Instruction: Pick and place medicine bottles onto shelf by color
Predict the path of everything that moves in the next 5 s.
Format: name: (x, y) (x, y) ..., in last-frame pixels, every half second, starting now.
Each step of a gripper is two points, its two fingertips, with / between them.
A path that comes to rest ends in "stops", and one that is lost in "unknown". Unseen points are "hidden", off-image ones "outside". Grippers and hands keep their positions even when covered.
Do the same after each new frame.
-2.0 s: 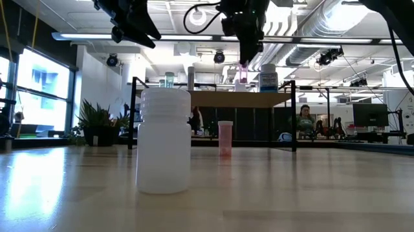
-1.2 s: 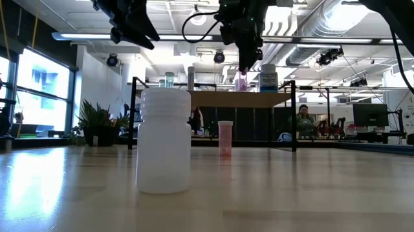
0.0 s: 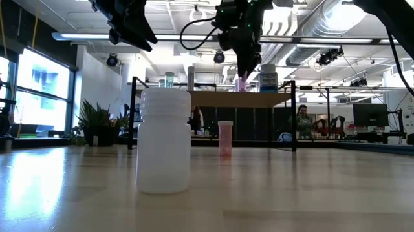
robot's left gripper: (152, 50)/(156, 44) (152, 50)/(156, 44) (150, 49)/(153, 39) (111, 49)/(108, 34) (41, 25)/outside outside outside outside outside outside outside
robot's right gripper: (241, 77)/(244, 81) (237, 68)/(240, 73) (231, 50)/(235, 56) (231, 44)/(236, 50) (226, 28)/(232, 37) (223, 18)/(230, 29) stops

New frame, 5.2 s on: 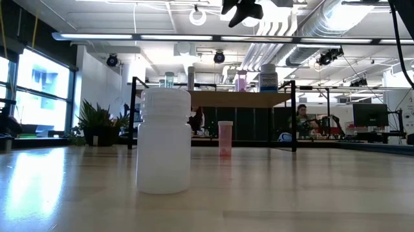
green pill vial: hidden hidden (113, 58) (135, 50) (146, 39) (155, 53) (153, 68) (151, 76) stops
robot's left gripper: outside (24, 59)/(14, 53) (106, 53)/(105, 50) (134, 47)/(135, 45) (145, 36)/(147, 35) (154, 50)/(156, 48) (153, 68)/(156, 67) (150, 71)/(153, 69) (149, 76)/(152, 75) stops
robot's right gripper: (224, 15)/(231, 26) (224, 15)/(231, 26) (226, 22)/(233, 30) (224, 22)/(230, 29) (228, 28)/(232, 33) (232, 34)/(236, 39) stops

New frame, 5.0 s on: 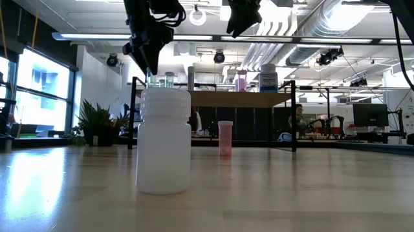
robot's left gripper: (148, 76)/(154, 75) (148, 76)/(153, 74) (147, 68)/(152, 65) (144, 49)/(148, 42) (142, 26)/(140, 14) (131, 29)/(126, 15) (125, 30)/(118, 15) (122, 27)/(113, 11) stops
robot's right gripper: (229, 33)/(234, 38) (228, 33)/(234, 38) (228, 33)/(234, 38) (232, 32)/(238, 38) (244, 33)/(252, 38) (275, 60)/(282, 63) (335, 67)/(341, 69) outside (399, 80)/outside (413, 131)/outside outside

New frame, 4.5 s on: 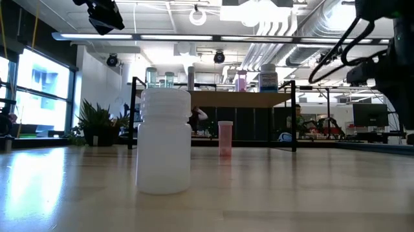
pink pill vial: hidden hidden hidden (411, 148) (345, 103) (278, 52) (243, 33) (221, 41) (216, 56) (210, 70) (206, 78)
robot's right gripper: (413, 131)/outside outside outside outside (330, 111)/(342, 116) (271, 47)/(277, 55) (234, 20)/(240, 25) (211, 34)/(219, 35) (204, 54)/(212, 55) (206, 65)/(214, 65) (202, 72)/(209, 73)

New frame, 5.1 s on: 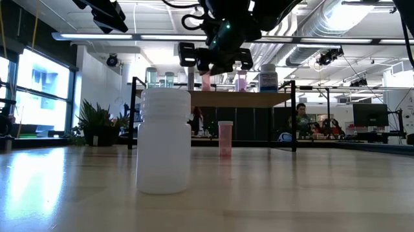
robot's left gripper: (125, 29)/(116, 16) (125, 29)/(116, 17) (125, 29)/(116, 17) (125, 29)/(116, 17) (125, 29)/(116, 17) (125, 29)/(116, 16) (123, 31)/(116, 16) (118, 26)/(110, 8) (123, 36)/(123, 21) (124, 38)/(125, 24) (123, 38)/(126, 24)
robot's right gripper: (201, 74)/(208, 74) (201, 74)/(208, 75) (198, 75)/(209, 76) (197, 73)/(209, 74) (200, 61)/(212, 63) (198, 35)/(210, 40) outside/(208, 5) outside outside/(194, 11) outside/(165, 29) (171, 60)/(149, 81)

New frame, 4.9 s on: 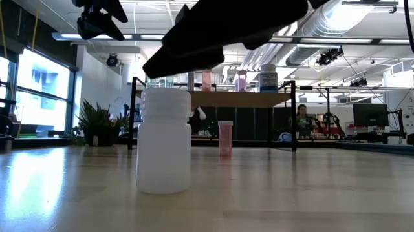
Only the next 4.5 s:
white plastic bottle: (164, 141) (162, 140) (161, 140) (156, 133) (149, 122) (147, 90) (152, 52) (164, 18) (178, 11) (191, 34)
robot's left gripper: (123, 38)/(125, 24) (123, 38)/(126, 24) (123, 38)/(126, 24) (123, 38)/(125, 24) (127, 39)/(127, 28) (131, 41)/(132, 36) (126, 36)/(128, 31) (123, 34)/(125, 29) (125, 33)/(127, 27) (138, 14)/(143, 11)
robot's right gripper: (174, 49)/(153, 73) (175, 120)/(155, 126) (166, 120)/(156, 128) (153, 118)/(155, 128) (141, 109)/(153, 117) (137, 76)/(150, 83) (146, 47)/(157, 52) (162, 9)/(170, 13) (177, 5)/(183, 7) (188, 22)/(193, 25)

